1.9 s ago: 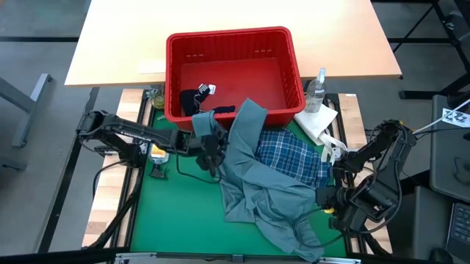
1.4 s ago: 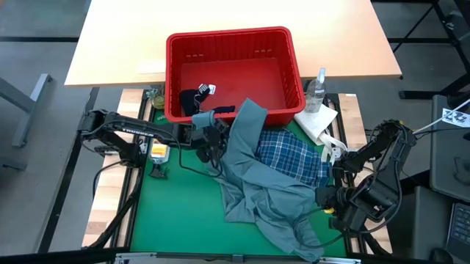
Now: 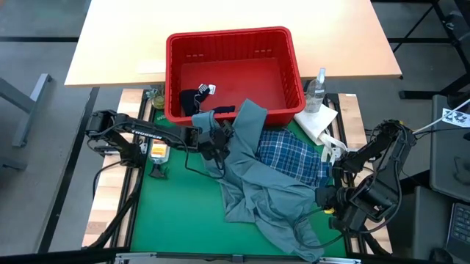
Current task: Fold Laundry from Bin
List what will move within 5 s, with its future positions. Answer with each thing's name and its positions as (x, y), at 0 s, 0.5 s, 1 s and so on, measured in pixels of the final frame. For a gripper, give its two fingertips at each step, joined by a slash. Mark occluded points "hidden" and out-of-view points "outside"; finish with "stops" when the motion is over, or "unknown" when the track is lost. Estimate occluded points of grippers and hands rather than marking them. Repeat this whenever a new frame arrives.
teal pants: (262, 180) (262, 180) (261, 182) (261, 183) (263, 183) (265, 170) (265, 158) stops
left gripper: (233, 131)/(223, 146) (230, 134)/(225, 141) (225, 138)/(223, 141) (216, 139)/(214, 142) (201, 132)/(199, 134) (205, 108)/(204, 110) (212, 89)/(210, 92) (212, 86)/(208, 95) (205, 99)/(199, 116) (199, 114)/(196, 130) (200, 123)/(198, 133)
right gripper: (316, 188)/(316, 191) (316, 188)/(316, 191) (315, 187)/(315, 190) (314, 178)/(314, 181) (312, 160)/(312, 163) (319, 141)/(319, 144) (323, 130)/(323, 133) stops

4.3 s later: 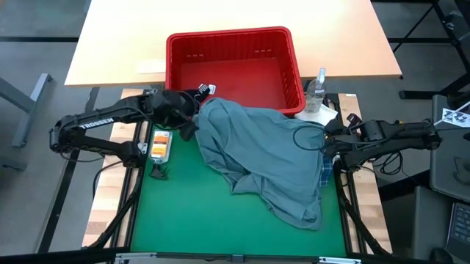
teal pants: (265, 157) (265, 157) (265, 157) (264, 157) (262, 157) (260, 157) (256, 159) (259, 161) (262, 164) stops
left gripper: (198, 111)/(195, 128) (199, 119)/(197, 132) (201, 128)/(199, 135) (198, 133)/(197, 137) (188, 134)/(188, 137) (179, 134)/(178, 137) (159, 142)/(158, 145) (154, 151)/(153, 154) (149, 159)/(147, 162) (152, 160)/(149, 165) (157, 160)/(152, 167)
right gripper: (323, 129)/(323, 132) (323, 129)/(323, 132) (323, 130)/(323, 133) (323, 130)/(323, 133) (324, 130)/(324, 133) (324, 131)/(324, 133) (328, 129)/(328, 142) (316, 163)/(313, 176) (304, 197)/(298, 210) (304, 211)/(298, 221) (306, 219)/(302, 226)

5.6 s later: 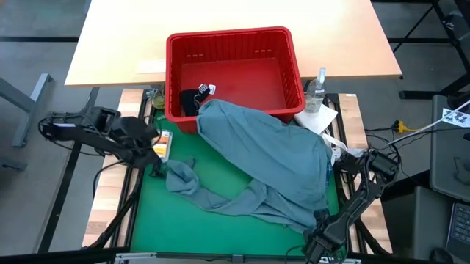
left gripper: (164, 159)/(156, 169) (177, 170)/(169, 183) (194, 197)/(183, 209) (207, 202)/(197, 212) (208, 202)/(205, 205) (211, 185)/(209, 188) (215, 170)/(212, 176) (214, 165)/(209, 174) (203, 177)/(194, 188) (194, 183)/(184, 193) (190, 180)/(183, 188)

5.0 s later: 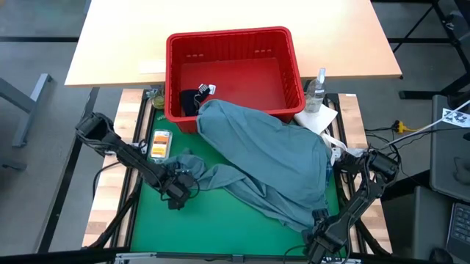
teal pants: (262, 163) (262, 164) (262, 171) (262, 180) stops
left gripper: (190, 180)/(183, 188) (187, 185)/(185, 188) (178, 192)/(176, 195) (172, 194)/(170, 197) (177, 189)/(171, 195) (182, 184)/(173, 194) (182, 189)/(171, 199) (181, 194)/(169, 204) (181, 198)/(167, 208) stops
right gripper: (308, 229)/(306, 232) (308, 229)/(306, 232) (313, 234)/(310, 237) (322, 240)/(319, 243) (327, 240)/(321, 246) (332, 238)/(322, 248) (300, 222)/(292, 234) (268, 206)/(263, 220) (248, 196)/(246, 210) (247, 193)/(246, 207) (247, 191)/(247, 204)

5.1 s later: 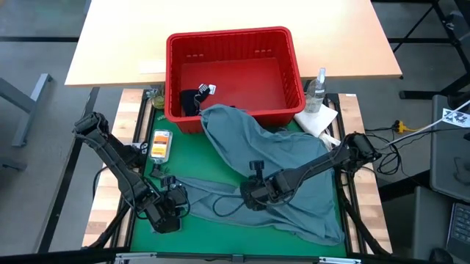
left gripper: (180, 200)/(167, 210) (173, 205)/(159, 214) (169, 216)/(154, 224) (166, 218)/(156, 224) (164, 220)/(157, 224) (162, 222)/(159, 224) (158, 201)/(155, 203) (157, 180)/(154, 182) stops
right gripper: (247, 191)/(248, 203) (249, 193)/(249, 197) (249, 193)/(249, 197) (249, 193)/(249, 197) (249, 193)/(249, 197) (249, 193)/(249, 197) (249, 192)/(249, 196) (245, 182)/(245, 186) (248, 184)/(248, 188) (247, 181)/(248, 191) (243, 179)/(245, 194)

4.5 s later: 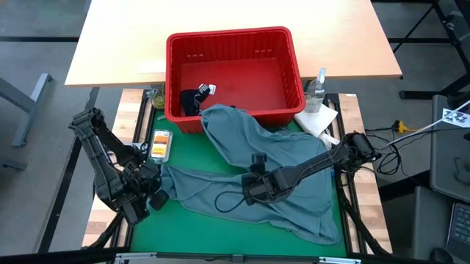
teal pants: (262, 179) (262, 179) (262, 180) (262, 182) (262, 183) (260, 186) (259, 188) (257, 190) stops
left gripper: (159, 180)/(156, 183) (159, 180)/(156, 183) (159, 185)/(156, 188) (159, 190)/(156, 193) (158, 195)/(155, 198) (153, 200)/(150, 203) (149, 205)/(146, 208) (153, 207)/(150, 211) (171, 205)/(165, 211) (188, 202)/(181, 211) (202, 201)/(193, 211)
right gripper: (247, 181)/(248, 191) (243, 179)/(245, 194) (244, 194)/(244, 204) (245, 208)/(244, 215) (246, 219)/(244, 222) (247, 212)/(245, 215) (248, 206)/(246, 209) (249, 201)/(247, 204) stops

